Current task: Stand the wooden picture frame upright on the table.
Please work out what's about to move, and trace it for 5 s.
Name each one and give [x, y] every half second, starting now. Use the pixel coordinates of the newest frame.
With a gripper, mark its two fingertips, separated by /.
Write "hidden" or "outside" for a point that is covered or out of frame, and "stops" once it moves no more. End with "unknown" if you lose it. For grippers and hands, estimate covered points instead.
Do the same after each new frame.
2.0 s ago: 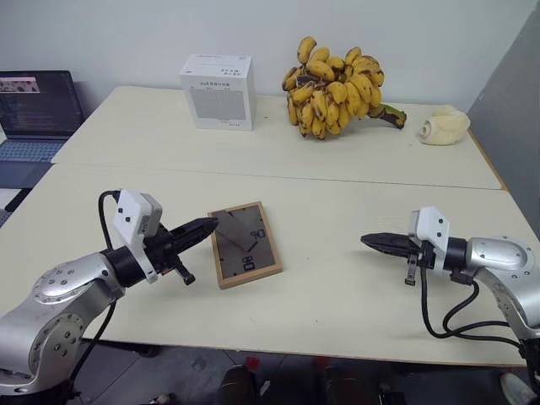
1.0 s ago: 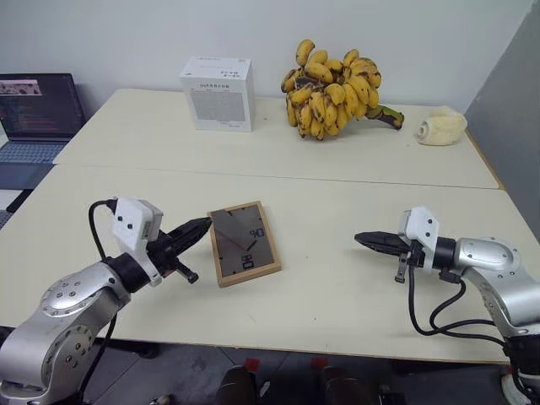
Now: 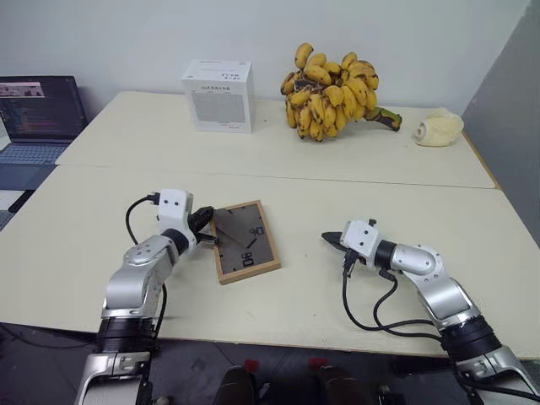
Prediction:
wooden picture frame: [245, 243] [245, 243] [259, 239] [283, 245] [306, 251] [308, 251] [308, 251] [298, 250] stops
left gripper: [210, 207]/[213, 209] [180, 201]/[184, 202] [229, 226]/[231, 230] [240, 235]/[241, 236] [250, 243]/[252, 243] [263, 241]/[266, 240] [273, 255]/[276, 253] [272, 257]/[283, 254] [271, 256]/[282, 251] [255, 266]/[261, 264] [264, 266]/[271, 264]
right gripper: [322, 234]/[321, 235] [331, 225]/[330, 227] [323, 219]/[322, 221] [336, 229]/[335, 230] [348, 238]/[348, 240] [357, 246]/[357, 249] [354, 243]/[354, 245] [328, 239]/[327, 241] [324, 231]/[324, 233] [342, 240]/[342, 243] [335, 246]/[335, 248]

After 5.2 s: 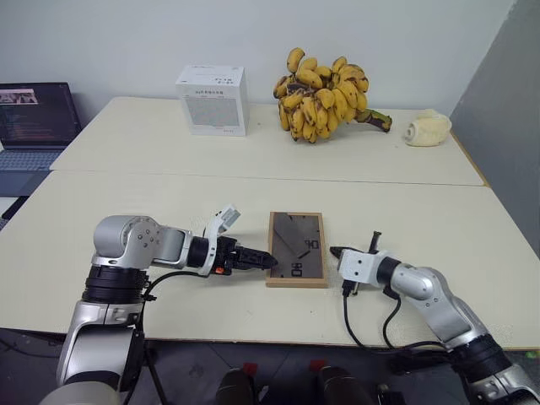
wooden picture frame: [297, 249] [294, 247] [294, 245] [294, 242] [294, 242] [292, 241] [289, 239] [294, 232] [290, 205] [282, 161] [299, 141]
left gripper: [270, 265]/[278, 262] [274, 265]/[285, 261] [278, 264]/[291, 259] [278, 260]/[292, 256] [275, 270]/[287, 266] [275, 270]/[285, 265] [278, 262]/[287, 255] [282, 257]/[289, 251] [277, 234]/[282, 233] [268, 195]/[275, 200] [276, 176]/[285, 187]
right gripper: [330, 247]/[330, 250] [322, 236]/[321, 239] [320, 231]/[320, 233] [322, 233]/[321, 235] [335, 246]/[335, 249] [332, 252]/[332, 254] [319, 246]/[319, 248] [322, 243]/[321, 246] [337, 238]/[337, 240] [353, 188]/[346, 196] [345, 115]/[323, 135]

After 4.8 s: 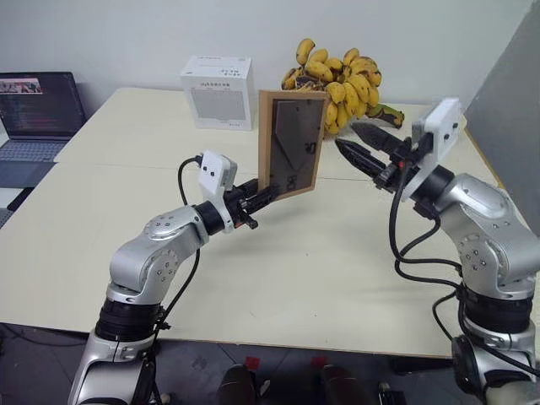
wooden picture frame: [292, 143] [302, 140] [308, 137] [313, 133] [315, 129] [310, 133] [295, 162] [290, 187] [293, 190] [294, 191] [298, 183]
left gripper: [272, 179]/[281, 188] [279, 174]/[288, 185] [285, 170]/[293, 181] [288, 166]/[296, 177] [290, 163]/[298, 174] [287, 167]/[294, 176] [275, 194]/[280, 197] [267, 218]/[271, 218] [269, 220]/[274, 220] [271, 221]/[275, 220] [272, 219]/[278, 215]
right gripper: [351, 125]/[335, 140] [340, 118]/[316, 139] [331, 124]/[304, 146] [332, 127]/[305, 154] [341, 130]/[313, 161] [360, 153]/[338, 188] [361, 172]/[353, 202] [339, 166]/[330, 189] [325, 160]/[319, 183] [317, 161]/[319, 183] [316, 160]/[321, 174]

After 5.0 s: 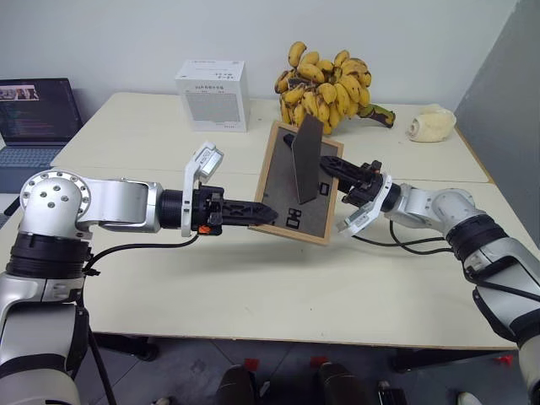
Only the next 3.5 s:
wooden picture frame: [298, 183] [295, 188] [290, 193] [280, 186] [278, 176] [273, 210] [259, 213] [259, 213]
left gripper: [272, 219]/[278, 215] [268, 219]/[279, 213] [257, 216]/[273, 208] [207, 214]/[228, 234] [185, 211]/[210, 236] [181, 198]/[207, 224] [191, 194]/[215, 220] [215, 201]/[237, 225]
right gripper: [316, 160]/[321, 174] [312, 164]/[318, 176] [308, 167]/[314, 178] [301, 166]/[305, 184] [280, 202]/[290, 198] [271, 243]/[283, 234] [272, 258]/[277, 237] [301, 261]/[308, 238]

